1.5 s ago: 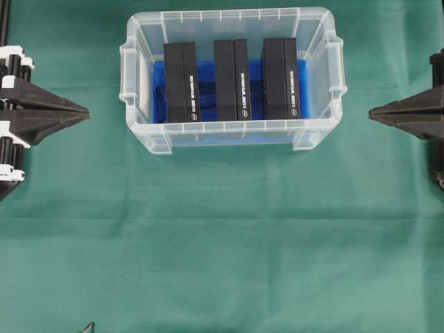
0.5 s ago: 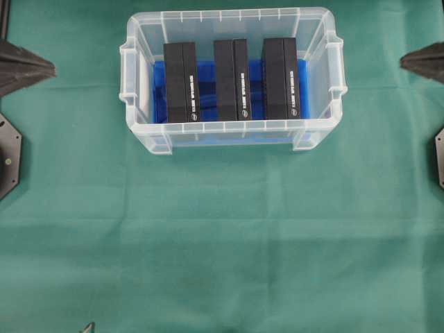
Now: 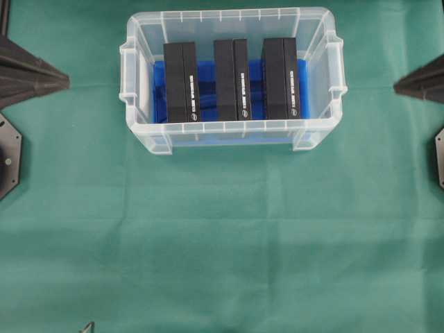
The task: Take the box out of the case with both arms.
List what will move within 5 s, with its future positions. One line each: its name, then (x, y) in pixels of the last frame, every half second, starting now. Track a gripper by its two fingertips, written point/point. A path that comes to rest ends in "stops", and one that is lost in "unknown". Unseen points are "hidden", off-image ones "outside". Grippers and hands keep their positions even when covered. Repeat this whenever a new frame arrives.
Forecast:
left gripper: (69, 79)/(69, 86) outside outside outside outside (12, 75)/(17, 75) (13, 67)/(17, 67) (30, 71)/(36, 71) (47, 69)/(51, 69) (50, 63)/(62, 62) (46, 57)/(91, 55)
right gripper: (394, 85)/(394, 92) outside outside outside outside (427, 47)/(432, 47) (425, 43)/(430, 43) (423, 47)/(440, 51) (420, 43)/(438, 47) (417, 43)/(437, 46) (389, 42)/(417, 39)

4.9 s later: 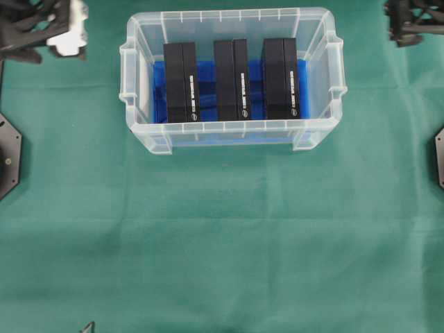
left gripper: (38, 58)/(83, 56) (78, 54)/(123, 53) (118, 49)/(164, 51) (152, 46)/(198, 49) (159, 49)/(205, 51) stops
right gripper: (398, 42)/(425, 39) (351, 41)/(384, 38) (303, 41)/(343, 37) (265, 41)/(309, 36) (264, 42)/(309, 38) stops

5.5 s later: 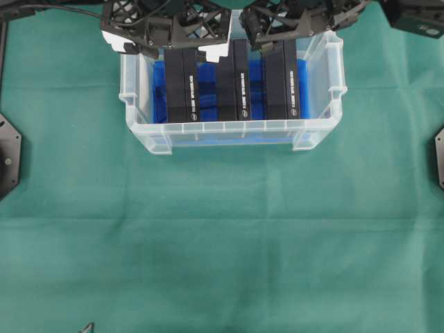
black box: (182, 85) (182, 85) (182, 85) (183, 85) (184, 85) (184, 85) (180, 86) (177, 87) (173, 85) (178, 76) (170, 56)
black box: (281, 81) (281, 81) (281, 81) (280, 81) (278, 82) (278, 82) (279, 82) (278, 82) (280, 80) (286, 64) (294, 34)
left gripper: (157, 56)/(201, 58) (156, 70)/(198, 71) (159, 75)/(198, 75) (162, 76)/(198, 76) (165, 77)/(198, 77) (165, 79)/(198, 79) (163, 81)/(196, 81) (159, 82)/(193, 82) (154, 76)/(190, 76) (157, 57)/(196, 56) (142, 30)/(189, 28)
right gripper: (262, 51)/(307, 46) (260, 67)/(304, 62) (260, 76)/(301, 71) (260, 79)/(298, 74) (261, 81)/(295, 76) (261, 81)/(295, 77) (261, 82)/(295, 78) (261, 82)/(295, 78) (261, 74)/(297, 70) (263, 43)/(304, 36) outside

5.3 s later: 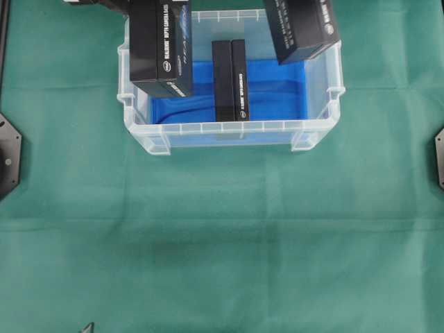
black box: (161, 42) (162, 37) (162, 36) (161, 35) (161, 35) (160, 35) (160, 37) (157, 122) (153, 207) (151, 216) (149, 223)
black box: (300, 14) (302, 8) (302, 8) (302, 9) (302, 9) (302, 10) (305, 13) (312, 101) (319, 190) (321, 197) (322, 203)
left gripper: (129, 12)/(182, 11) (130, 4)/(184, 4) (129, 3)/(183, 3) (129, 3)/(183, 3) (128, 3)/(182, 3) (128, 3)/(182, 3) (128, 5)/(182, 5) (127, 101)/(183, 102) (125, 197)/(183, 199) (121, 206)/(182, 207) (119, 211)/(181, 213)
right gripper: outside outside outside outside outside outside outside outside (291, 196)/(348, 183) (293, 203)/(350, 190) (295, 209)/(351, 196)

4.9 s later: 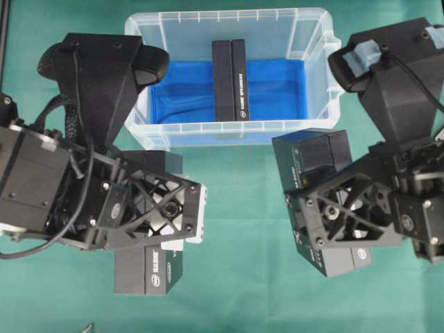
black box: (148, 223) (150, 222) (151, 222) (151, 221) (160, 223) (173, 228) (175, 237) (177, 242) (178, 244) (180, 240) (180, 240)
black box: (322, 203) (322, 203) (322, 203) (320, 203) (310, 209) (290, 227) (286, 236) (280, 232) (277, 228) stops
left gripper: (119, 212)/(180, 213) (120, 211)/(182, 212) (121, 211)/(182, 212) (121, 210)/(182, 212) (135, 217)/(186, 218) (153, 224)/(195, 225) (155, 232)/(196, 233) (157, 236)/(197, 236) (156, 239)/(199, 239) (153, 237)/(203, 239) (149, 229)/(204, 230)
right gripper: (295, 209)/(351, 196) (295, 209)/(351, 196) (295, 209)/(351, 196) (293, 210)/(349, 197) (285, 220)/(335, 209) (270, 233)/(311, 224) (266, 239)/(305, 230) (260, 236)/(301, 228) (255, 236)/(304, 226) (256, 234)/(306, 224) (263, 226)/(317, 215)

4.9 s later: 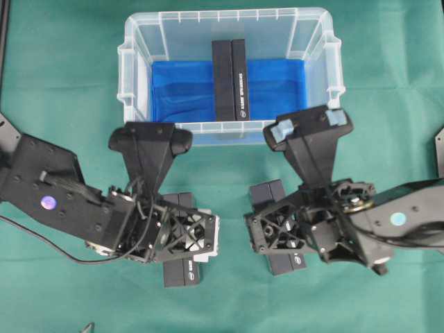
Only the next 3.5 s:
left gripper: (151, 232)/(204, 234) (141, 216)/(202, 217) (124, 207)/(188, 209) (55, 204)/(115, 206) (3, 204)/(52, 205) (3, 192)/(46, 193) (9, 164)/(56, 166) (16, 136)/(67, 138)
right gripper: (259, 228)/(312, 218) (273, 219)/(332, 207) (288, 217)/(349, 205) (349, 211)/(405, 200) (400, 199)/(443, 192) (404, 183)/(443, 176) (400, 149)/(443, 141) (396, 115)/(443, 107)

